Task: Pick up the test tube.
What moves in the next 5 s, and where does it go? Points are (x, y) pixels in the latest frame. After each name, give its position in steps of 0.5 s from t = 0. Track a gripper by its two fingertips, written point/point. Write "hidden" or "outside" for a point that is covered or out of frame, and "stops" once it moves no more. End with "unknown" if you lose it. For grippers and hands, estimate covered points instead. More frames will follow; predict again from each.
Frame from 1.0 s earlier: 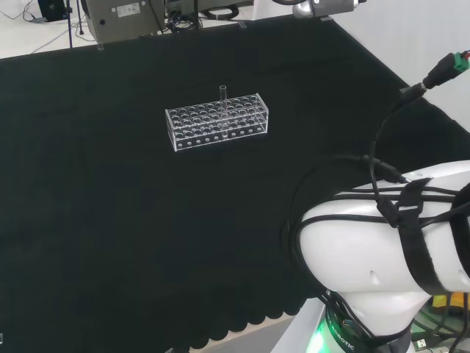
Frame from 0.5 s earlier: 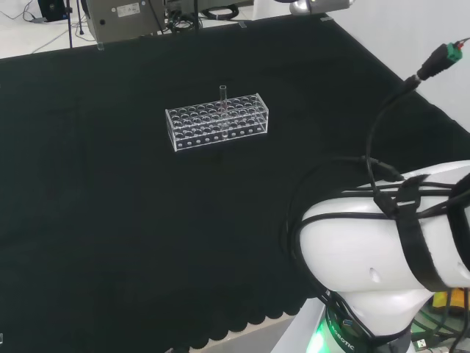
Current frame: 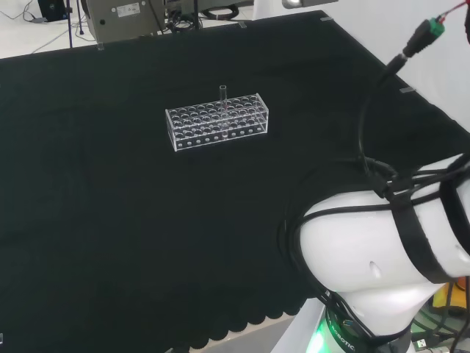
robot gripper: outside outside outside (218, 22)/(229, 10) (220, 40)/(230, 27) (221, 58)/(232, 43) (221, 77)/(232, 62) (219, 92)/(228, 77) (217, 103)/(224, 86) (222, 104)/(225, 88) (222, 101)/(224, 85)

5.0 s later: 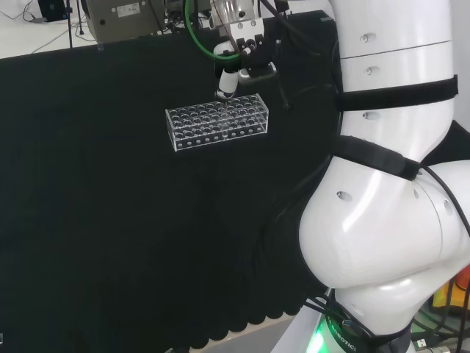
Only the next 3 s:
clear test tube: (224, 112) (224, 112) (224, 112) (225, 110) (225, 107) (225, 98) (224, 88)
robot gripper: (222, 101)/(224, 85) (219, 102)/(221, 86) (219, 104)/(220, 89) (222, 99)/(224, 90) (222, 95)/(225, 88) (221, 85)/(224, 78) (221, 74)/(224, 67)

